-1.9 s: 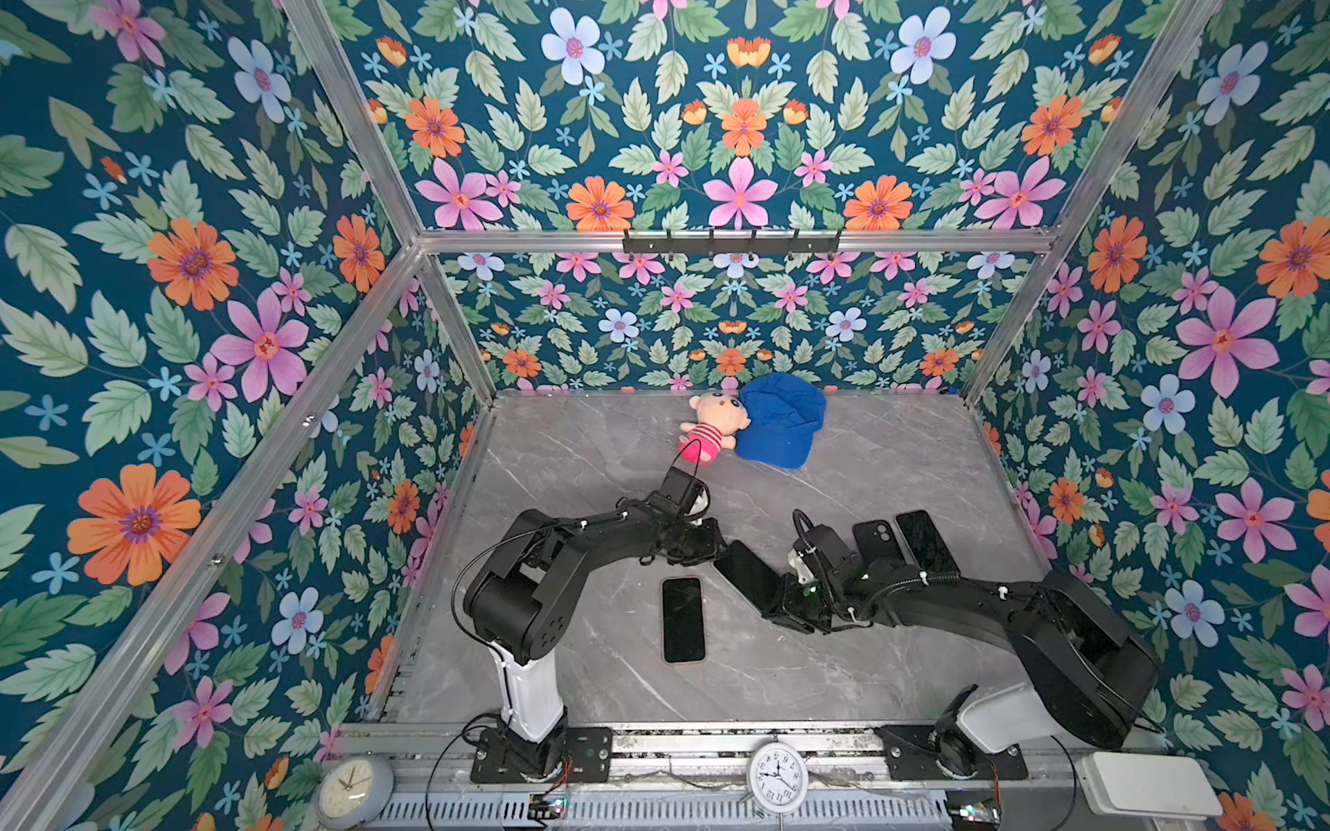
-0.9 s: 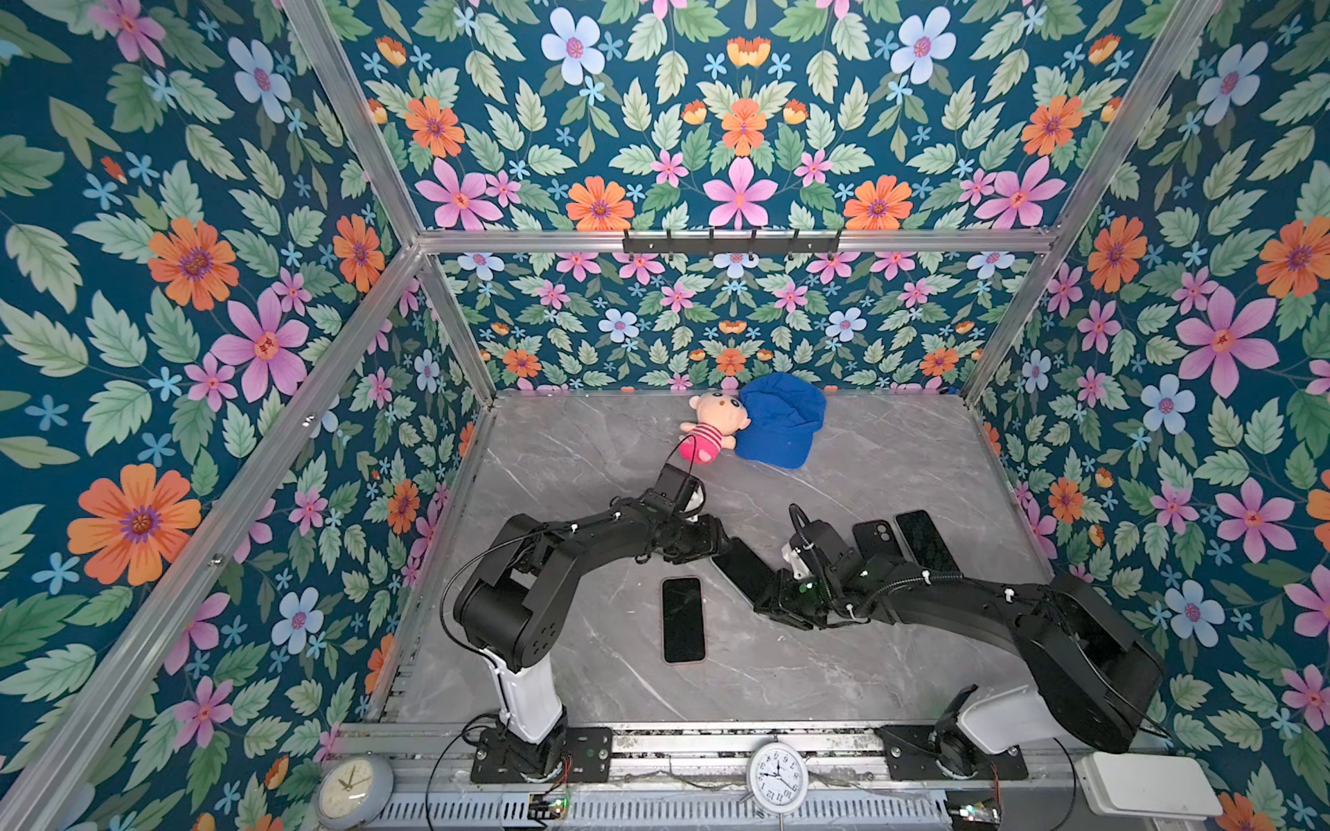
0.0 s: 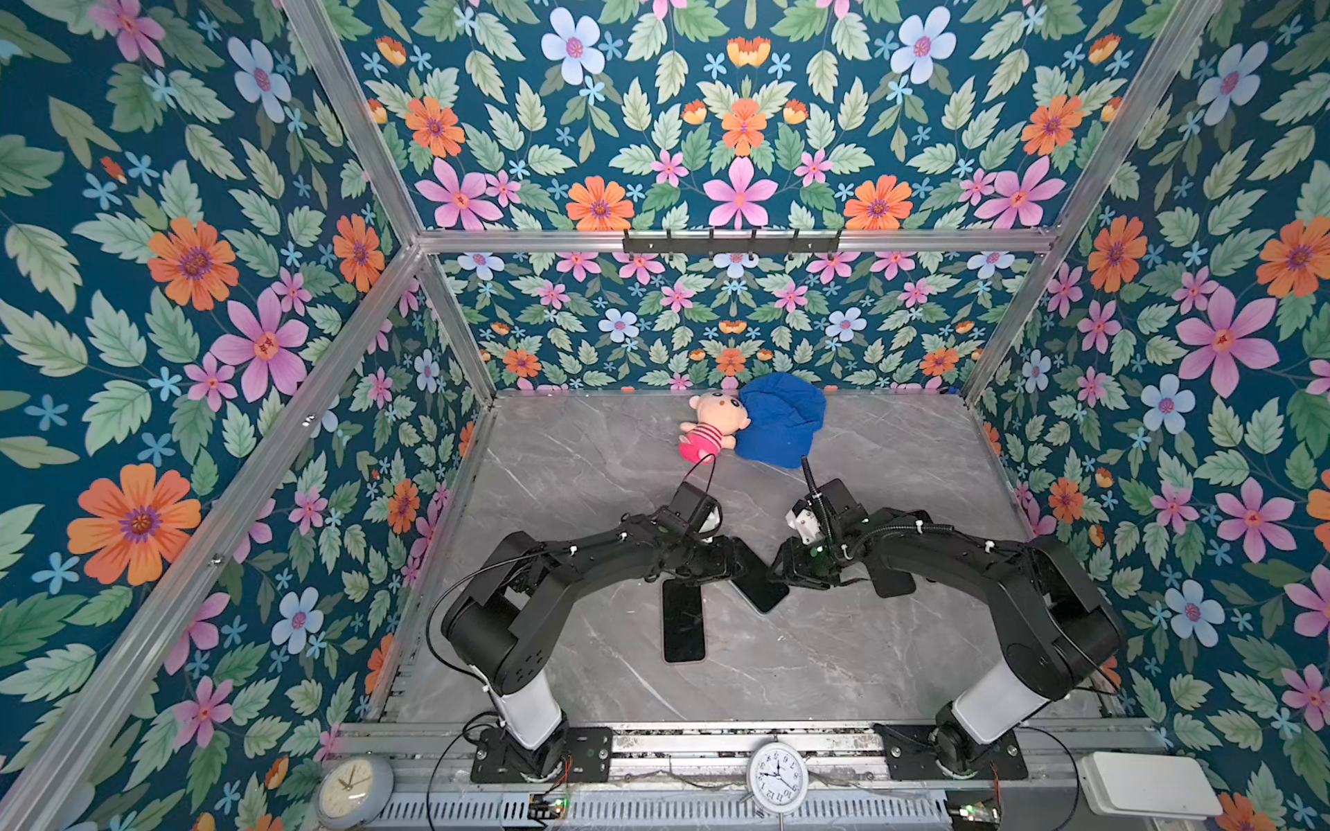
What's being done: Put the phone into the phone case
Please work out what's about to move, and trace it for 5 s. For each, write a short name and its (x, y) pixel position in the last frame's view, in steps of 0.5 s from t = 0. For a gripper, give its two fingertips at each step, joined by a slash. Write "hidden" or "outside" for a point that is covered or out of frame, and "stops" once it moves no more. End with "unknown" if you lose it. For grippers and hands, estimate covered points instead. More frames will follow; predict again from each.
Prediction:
robot's left gripper: (721, 576)/(745, 571) (730, 570)/(751, 566) (725, 572)/(745, 568) (721, 591)/(742, 587) (724, 593)/(744, 588) (714, 587)/(734, 581) (715, 566)/(733, 560) (717, 562)/(735, 555) (718, 562)/(736, 556) (722, 546)/(739, 540) (709, 565)/(727, 559)
robot's right gripper: (768, 576)/(786, 581) (766, 586)/(778, 590) (770, 596)/(777, 598) (768, 596)/(774, 598) (763, 599)/(778, 601) (761, 583)/(779, 585) (748, 555)/(760, 556) (752, 555)/(757, 556) (751, 558)/(756, 559) (754, 557)/(763, 558) (760, 576)/(772, 581)

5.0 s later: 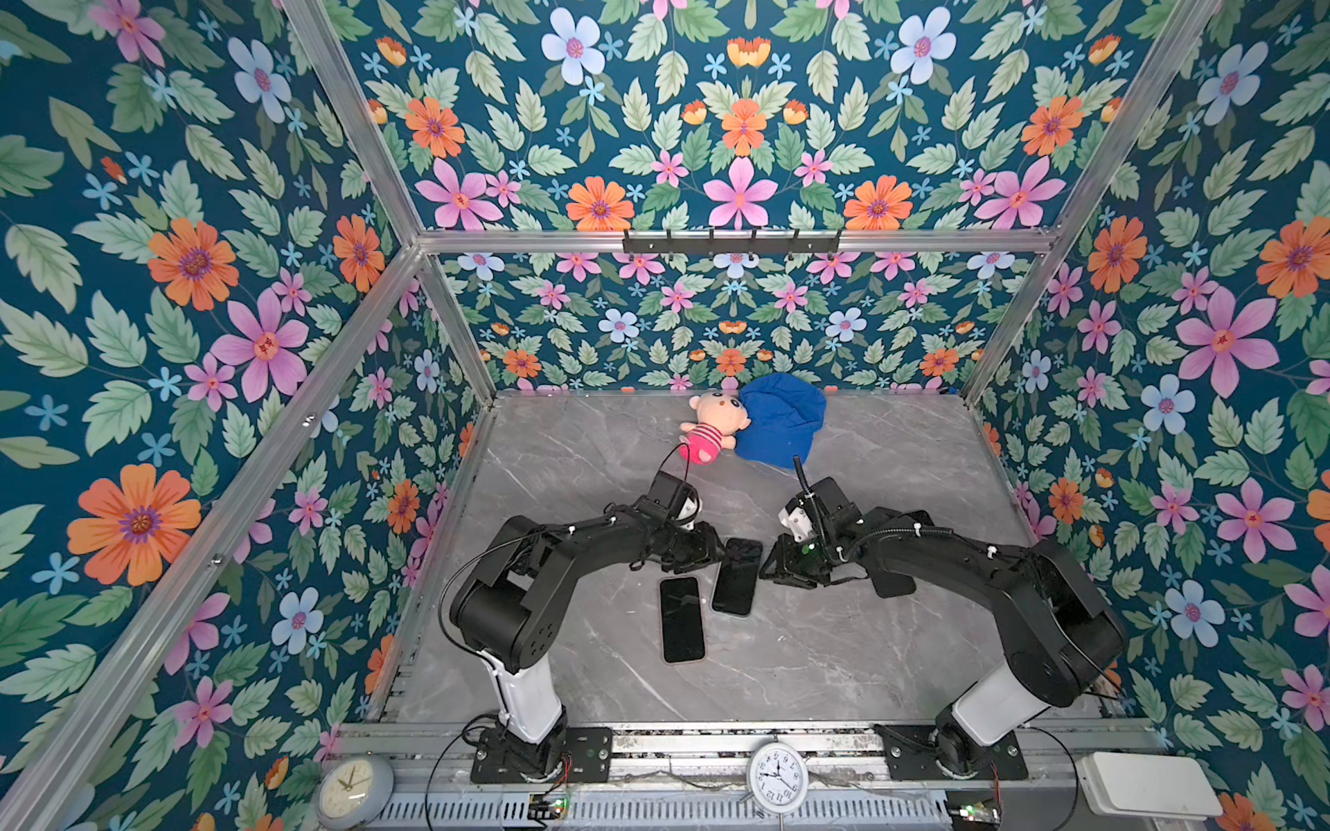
robot's left gripper: (709, 563)/(727, 557) (713, 588)/(732, 583) (709, 592)/(730, 586) (711, 589)/(733, 583) (714, 589)/(735, 582) (727, 597)/(748, 591) (733, 600)/(752, 593) (736, 598)/(754, 592) (736, 599)/(754, 593) (729, 597)/(748, 591) (713, 541)/(735, 531)
robot's right gripper: (760, 575)/(772, 579) (748, 591)/(755, 595) (749, 596)/(755, 597) (761, 544)/(771, 546) (757, 544)/(766, 545) (767, 576)/(774, 580) (764, 592)/(773, 596) (761, 585)/(770, 588) (758, 587)/(763, 589) (759, 580)/(761, 581) (760, 570)/(762, 570)

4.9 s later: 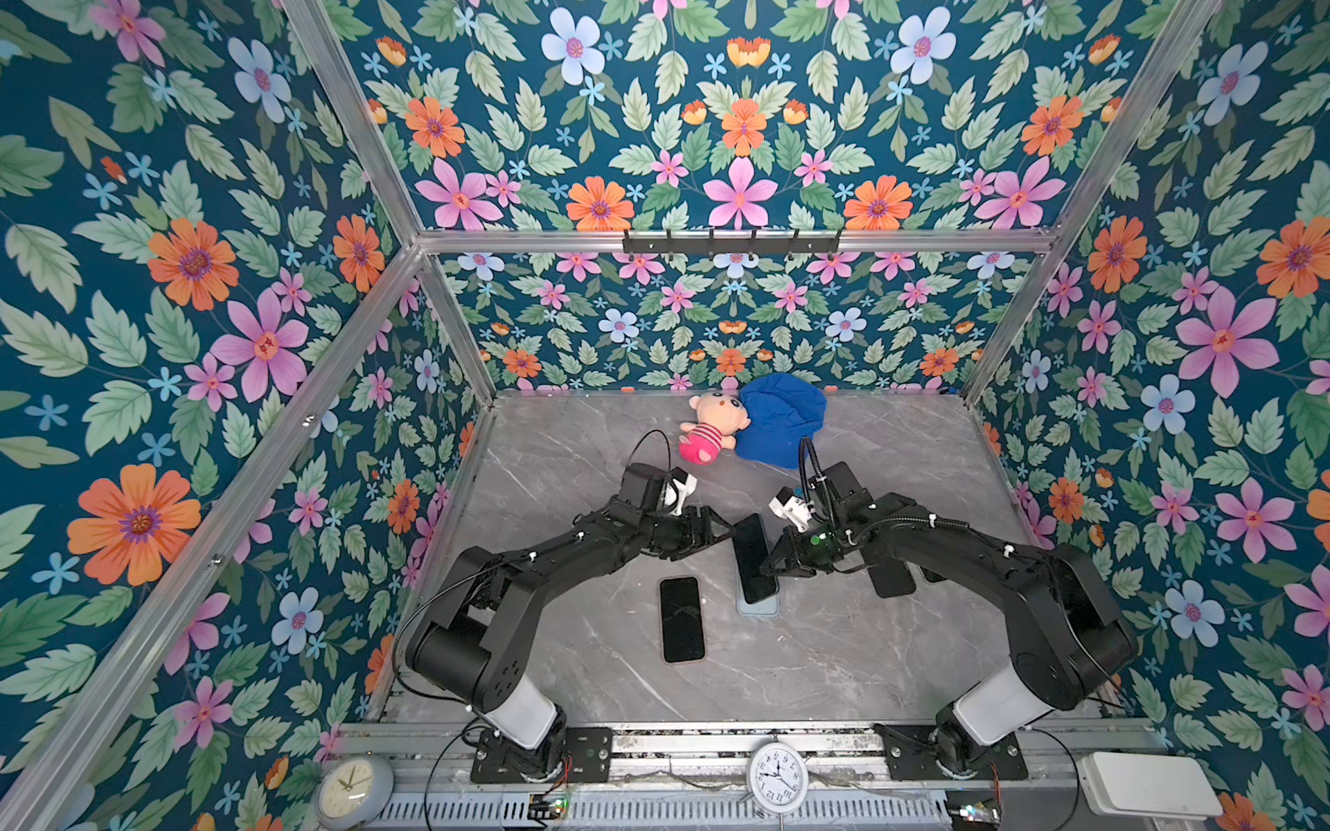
black phone: (754, 559) (744, 557) (737, 548) (734, 544) (736, 536) (742, 524) (742, 519) (742, 516) (751, 513) (773, 506) (805, 515)
robot's left gripper: (711, 543)/(734, 532) (727, 529)/(734, 519) (723, 516)/(723, 512) (721, 516)/(721, 515) (715, 507)/(715, 506) (719, 500)/(719, 499) (718, 497)/(718, 496) (717, 495)/(717, 494) (717, 493)/(717, 490) (706, 505)/(708, 494) (735, 510)/(754, 514)
robot's right gripper: (762, 570)/(764, 570) (755, 568)/(756, 569) (749, 559)/(750, 560) (747, 555)/(751, 559) (774, 544)/(786, 560) (772, 538)/(781, 553) (774, 539)/(779, 546) (768, 530)/(770, 537) (766, 530)/(767, 532) (789, 525)/(790, 527) (837, 532)/(837, 534)

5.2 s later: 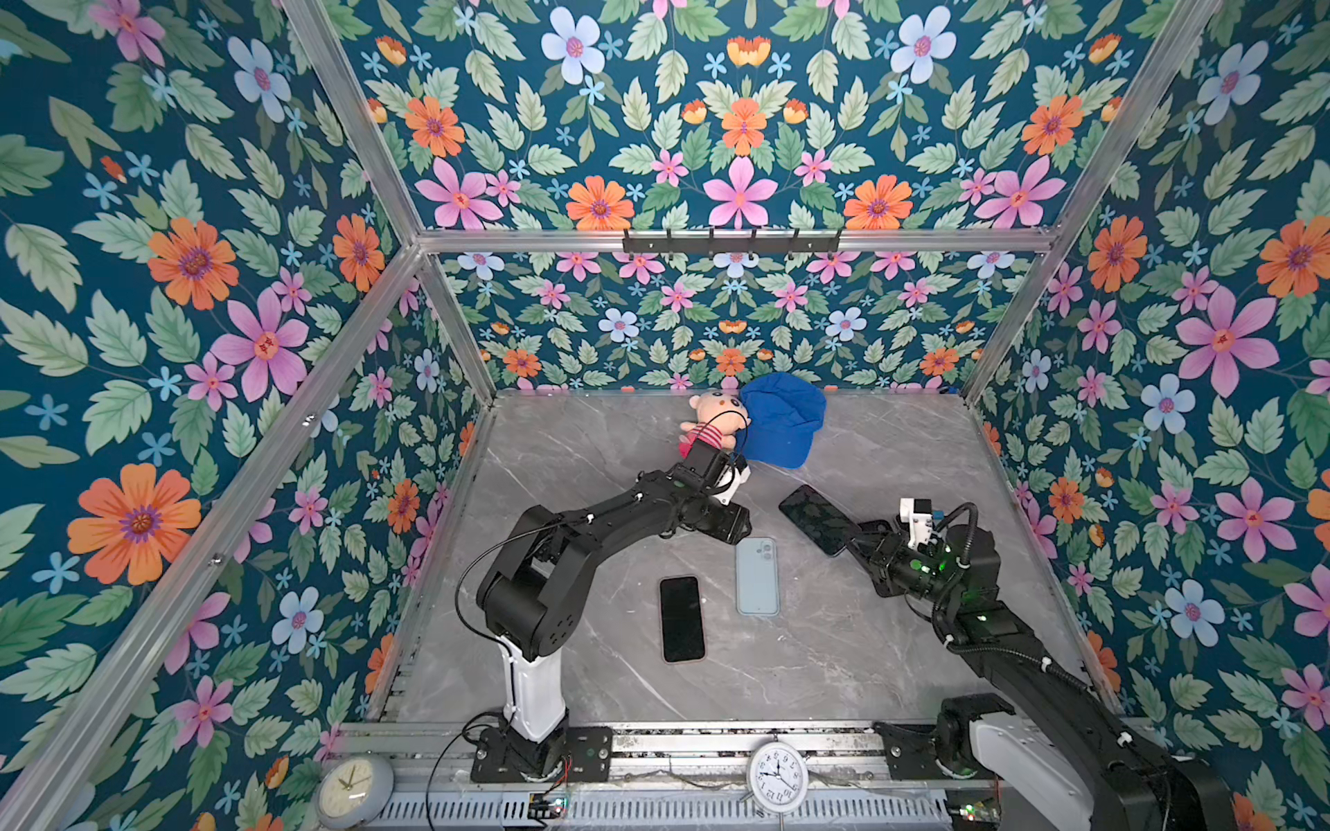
black phone: (819, 519) (829, 526) (824, 532) (808, 547) (798, 554) (784, 558) (771, 557) (767, 565) stops
robot's left gripper: (729, 523)/(750, 532) (747, 535)/(764, 547) (745, 538)/(751, 542) (730, 547)/(734, 549) (719, 551)/(724, 552) (713, 556)/(720, 556) (710, 539)/(724, 537) (712, 540)/(728, 537) stops
robot's right gripper: (842, 535)/(842, 536) (853, 541)/(853, 543) (853, 545)/(853, 547) (833, 558)/(834, 560) (820, 563)/(820, 565) (807, 568)/(808, 570) (794, 568)/(795, 570) (793, 569)/(794, 571) (793, 580)/(794, 583) (789, 579)/(789, 581) (783, 578)/(783, 580)

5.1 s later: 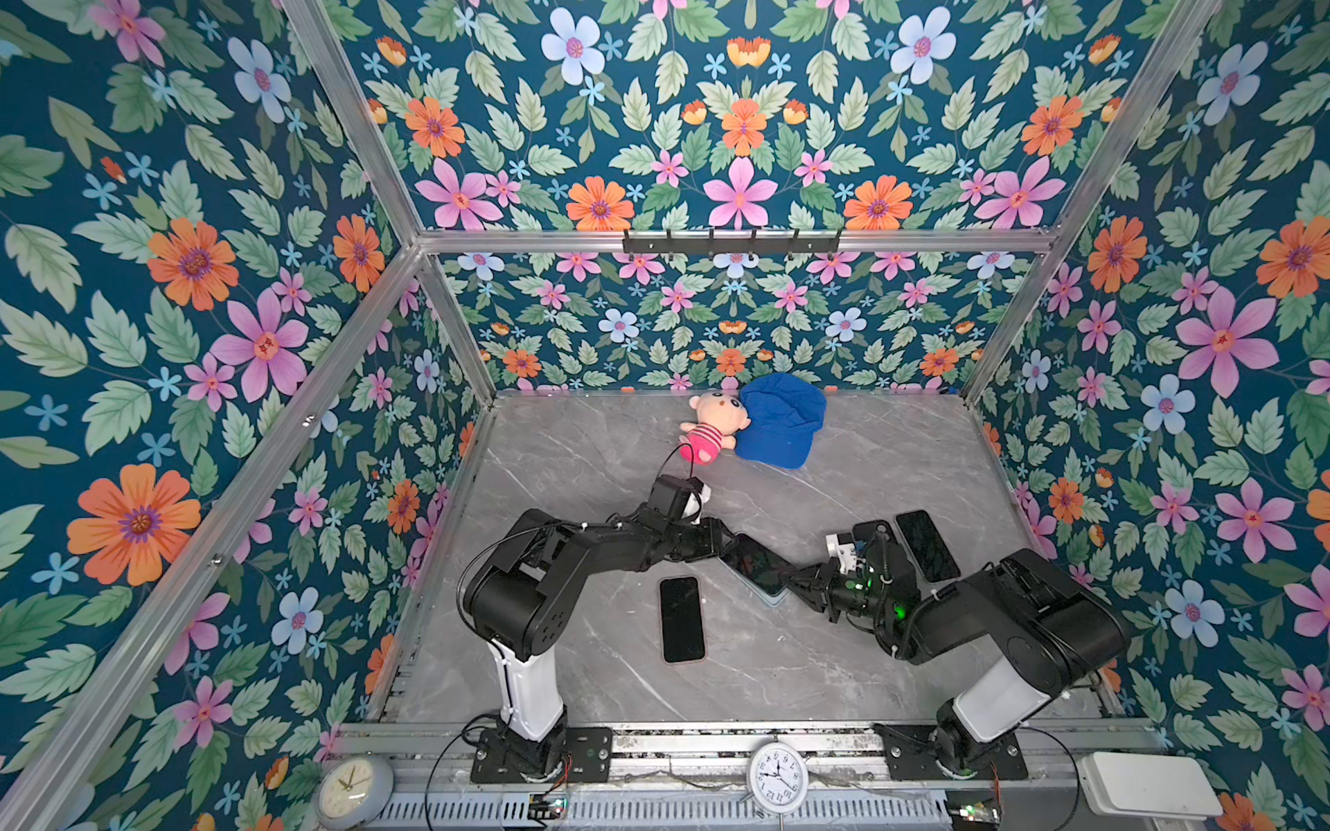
robot's right gripper: (782, 578)/(782, 580) (779, 582)/(781, 588) (778, 572)/(784, 586) (777, 580)/(786, 597) (775, 579)/(792, 601) (783, 598)/(802, 610) (786, 593)/(799, 604) (789, 585)/(800, 593) stops

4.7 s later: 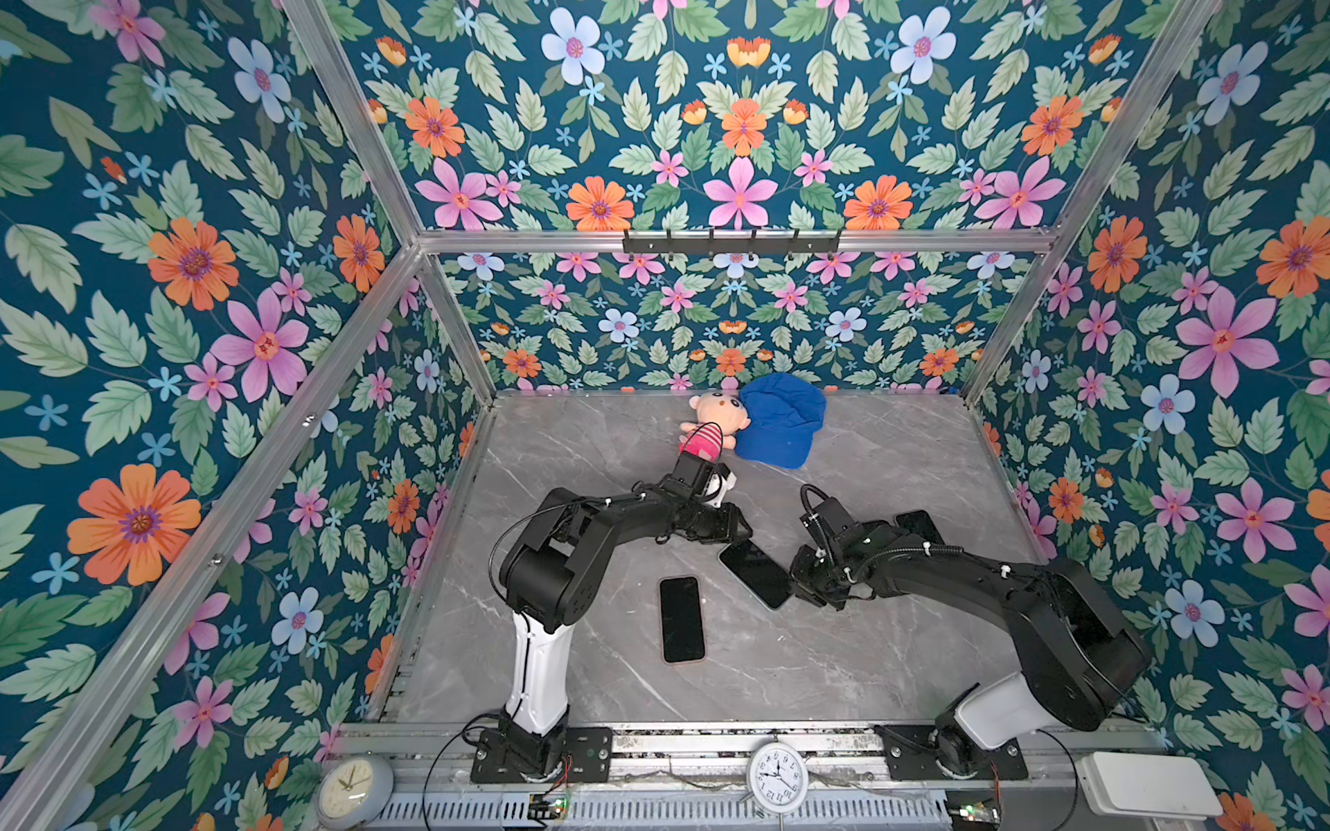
robot's left gripper: (737, 535)/(751, 534) (737, 537)/(752, 536) (738, 537)/(752, 536) (723, 527)/(744, 525) (722, 574)/(746, 571) (729, 585)/(752, 581) (725, 567)/(748, 564) (717, 573)/(737, 570) (734, 602)/(744, 600) stops
robot's right gripper: (788, 588)/(795, 593) (785, 589)/(791, 593) (783, 589)/(790, 594) (785, 586)/(801, 598) (771, 567)/(801, 572) (759, 590)/(782, 592) stops

